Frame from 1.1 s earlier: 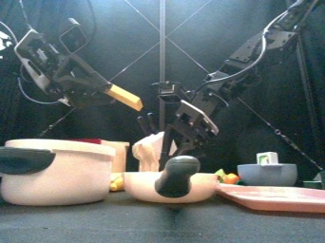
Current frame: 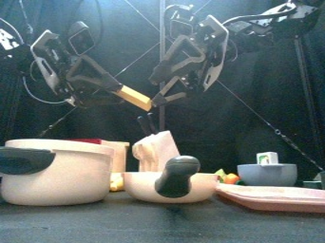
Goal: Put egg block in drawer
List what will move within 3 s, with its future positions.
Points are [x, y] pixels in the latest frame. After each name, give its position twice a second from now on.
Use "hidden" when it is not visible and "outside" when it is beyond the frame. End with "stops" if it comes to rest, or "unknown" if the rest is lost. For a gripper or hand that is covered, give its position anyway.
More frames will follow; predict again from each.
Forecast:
yellow egg block: [133, 97] [106, 118] [90, 132] [89, 136] [88, 138] hidden hidden
robot's left gripper: [105, 84] [77, 94] [69, 121] [69, 123] [69, 123] [69, 123] [72, 117]
robot's right gripper: [164, 82] [176, 101] [185, 113] [187, 115] [187, 115] [189, 118] [196, 121]

